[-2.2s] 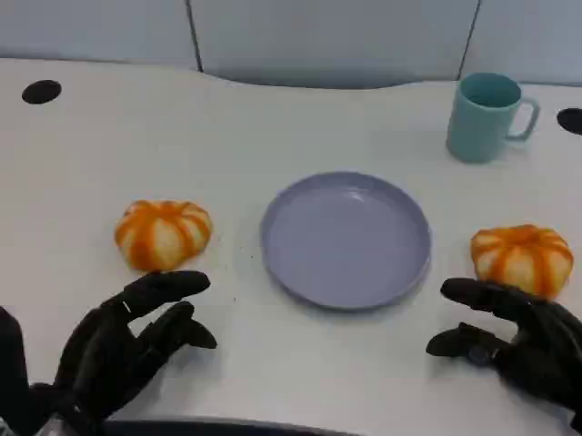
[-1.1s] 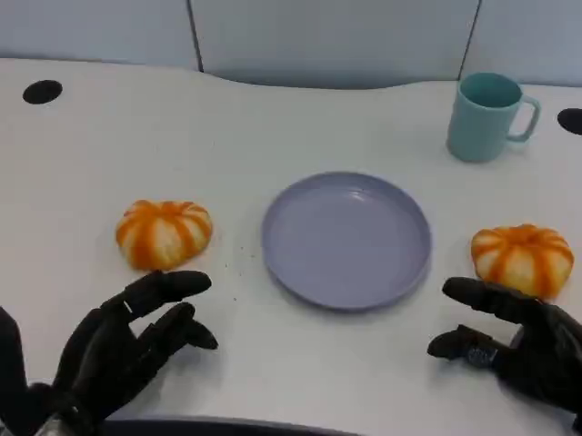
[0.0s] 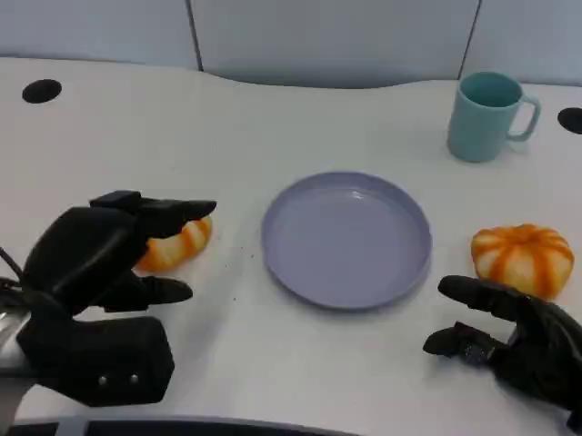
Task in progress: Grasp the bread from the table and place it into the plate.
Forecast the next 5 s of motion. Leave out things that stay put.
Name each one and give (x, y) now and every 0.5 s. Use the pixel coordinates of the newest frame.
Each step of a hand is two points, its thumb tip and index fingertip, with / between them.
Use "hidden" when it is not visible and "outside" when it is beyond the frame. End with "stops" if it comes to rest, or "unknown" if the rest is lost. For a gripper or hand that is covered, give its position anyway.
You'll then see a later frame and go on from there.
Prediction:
orange striped bread roll: (164, 234) (164, 234) (164, 234) (164, 234) (164, 234) (164, 235) (165, 236) (165, 239) (164, 246) stops
hand on the left: (190, 292)/(215, 205) (178, 263)/(201, 163) (164, 261)/(196, 164) (158, 255)/(178, 171) (164, 266)/(182, 186) (168, 276)/(186, 199) (169, 279)/(187, 206) (170, 280)/(187, 213) (170, 278)/(185, 217) stops
hand on the right: (425, 347)/(440, 285) (424, 348)/(438, 286) (426, 350)/(440, 287) (426, 348)/(440, 286) (425, 349)/(440, 287) (425, 351)/(440, 288) (427, 353)/(442, 289) (428, 355)/(444, 291) (430, 358)/(445, 294) (433, 362)/(448, 296) (436, 365)/(450, 297)

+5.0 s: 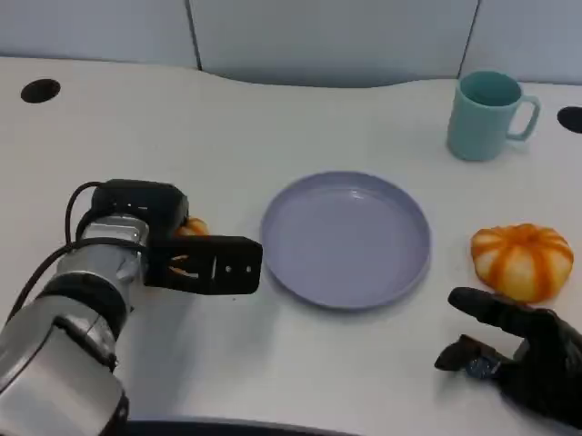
orange striped bread roll: (165, 247) (165, 247) (165, 247) (182, 201) (210, 145) (232, 140) (266, 140) (315, 152) (343, 178) (348, 207) (350, 222)
hand on the left: (170, 277)/(185, 219) (170, 277)/(185, 219) (170, 277)/(185, 219) (183, 229)/(197, 180) (206, 173)/(220, 130) (227, 168)/(243, 125) (259, 168)/(275, 125) (306, 180)/(324, 138) (332, 206)/(352, 164) (337, 234)/(360, 193) (335, 249)/(363, 206)
hand on the right: (436, 365)/(450, 297) (437, 365)/(450, 297) (437, 365)/(450, 297) (437, 363)/(450, 296) (436, 358)/(449, 292) (436, 357)/(449, 291) (434, 356)/(447, 291) (432, 355)/(444, 290) stops

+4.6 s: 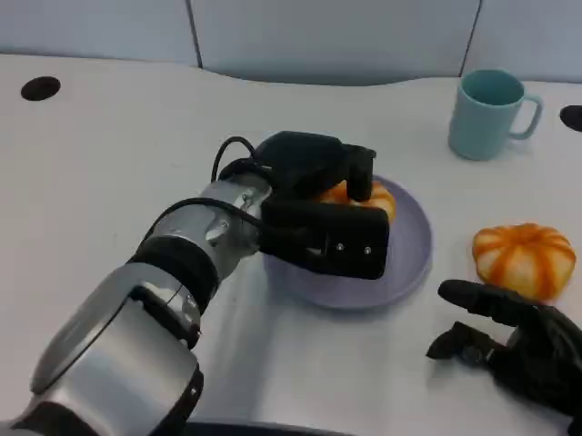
orange striped bread roll: (347, 213) (350, 224) (356, 255) (361, 256) (365, 258) stops
hand on the left: (336, 240)/(360, 199) (335, 252)/(364, 208) (334, 249)/(372, 189) (336, 239)/(368, 170) (338, 228)/(364, 151) (327, 210)/(349, 128) (298, 194)/(318, 115) (281, 200)/(287, 130) (276, 219)/(261, 157) (261, 245)/(235, 183) (253, 258)/(226, 193)

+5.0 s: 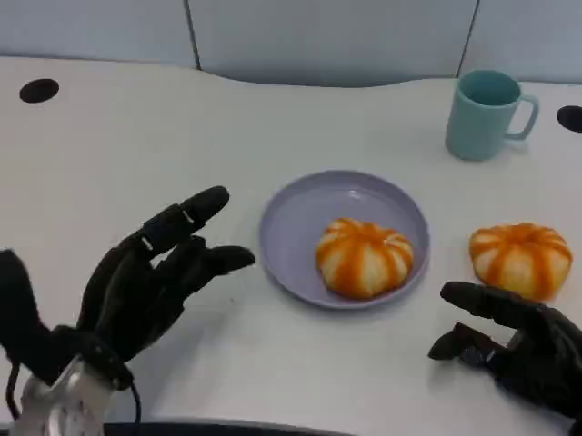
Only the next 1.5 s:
hand on the left: (253, 258)/(226, 193) (223, 324)/(202, 253) (224, 332)/(204, 260) (225, 338)/(206, 266)

